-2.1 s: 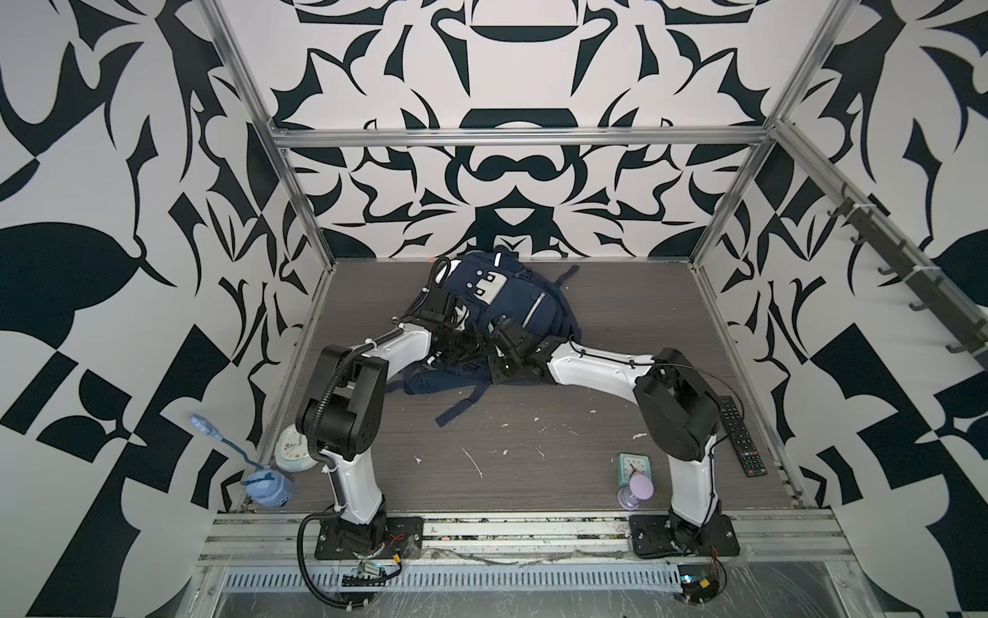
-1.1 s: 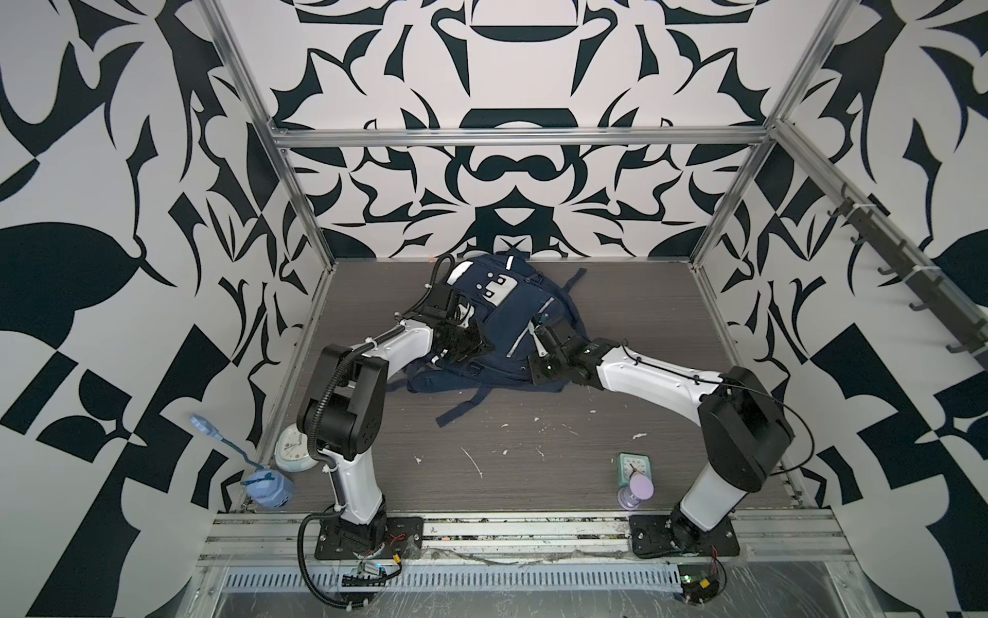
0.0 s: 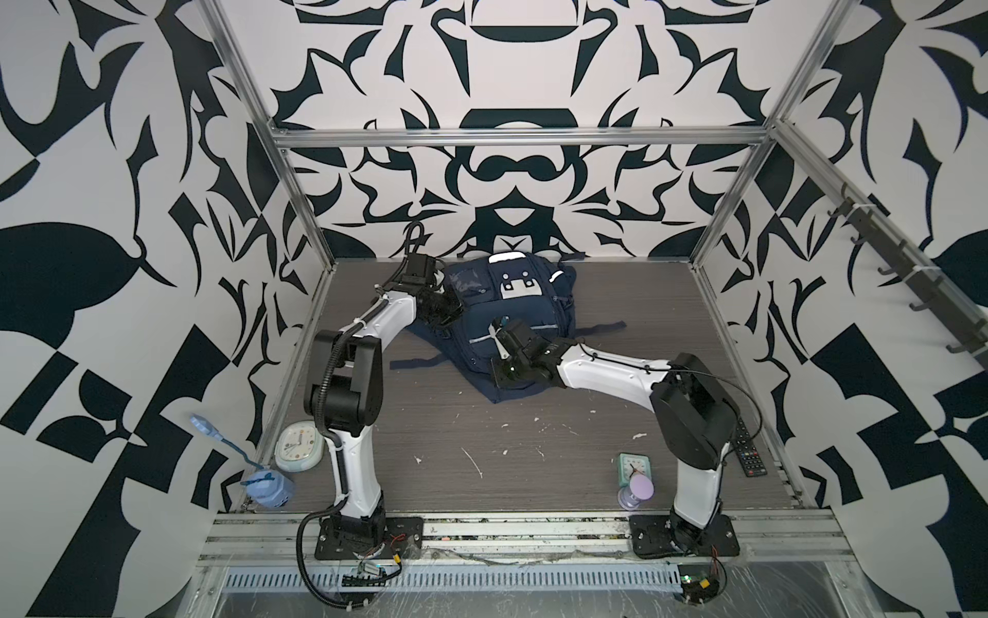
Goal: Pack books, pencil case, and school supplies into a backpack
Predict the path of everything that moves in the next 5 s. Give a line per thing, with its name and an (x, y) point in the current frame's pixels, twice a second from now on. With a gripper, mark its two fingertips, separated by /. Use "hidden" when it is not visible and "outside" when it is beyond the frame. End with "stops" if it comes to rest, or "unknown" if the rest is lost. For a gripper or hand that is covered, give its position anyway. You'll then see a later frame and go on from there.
left gripper: (455, 315)/(460, 309) (449, 340)/(454, 334) (457, 358)/(462, 352) (457, 358)/(462, 352) (456, 356)/(460, 350) (456, 347)/(461, 341) (455, 331)/(459, 324) (460, 333)/(463, 326) (469, 348)/(473, 341) (469, 355)/(474, 349) (465, 355)/(469, 349)
right gripper: (497, 382)/(494, 375) (488, 383)/(485, 377) (491, 383)/(488, 377) (496, 383)/(492, 377) (533, 375)/(530, 369) (542, 376)/(538, 370) (515, 384)/(512, 378) (499, 387)/(496, 381) (498, 385)/(495, 379) (497, 385)/(494, 379) (516, 392)/(513, 386)

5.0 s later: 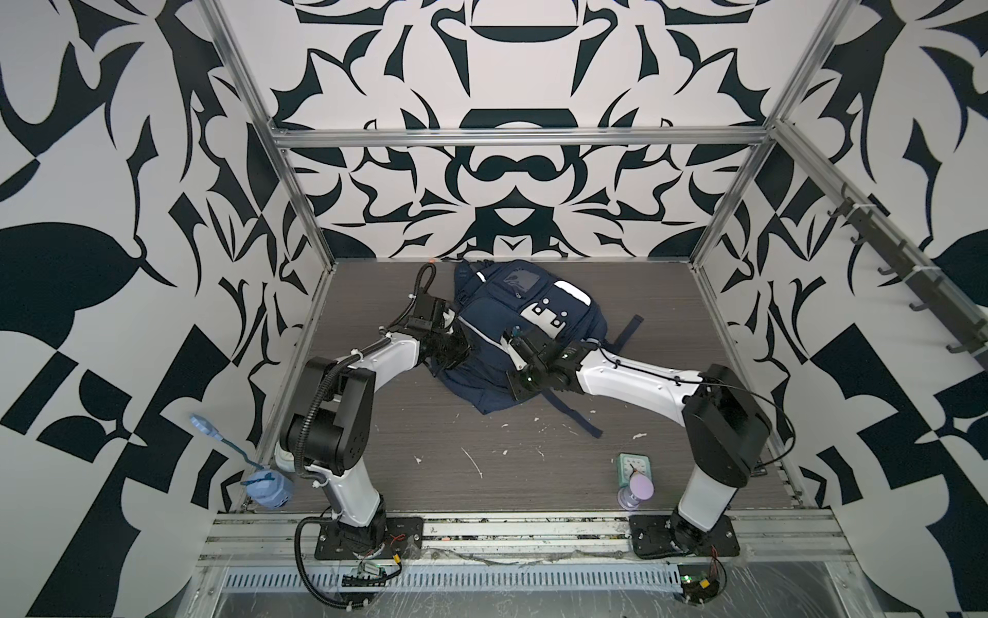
left gripper: (465, 355)/(469, 349) (465, 354)/(469, 348) (469, 352)/(474, 346) (481, 343)/(484, 331) (466, 336)/(463, 317) (430, 339)/(419, 315) (418, 362)/(410, 338) (415, 374)/(408, 349) (418, 377)/(413, 350) stops
right gripper: (516, 392)/(513, 386) (543, 375)/(540, 369) (539, 360)/(536, 354) (556, 360)/(553, 343) (586, 359)/(584, 334) (613, 363)/(615, 337) (610, 369)/(613, 343) (607, 370)/(609, 344) (613, 374)/(615, 348) (621, 378)/(624, 352) (619, 381)/(620, 355)

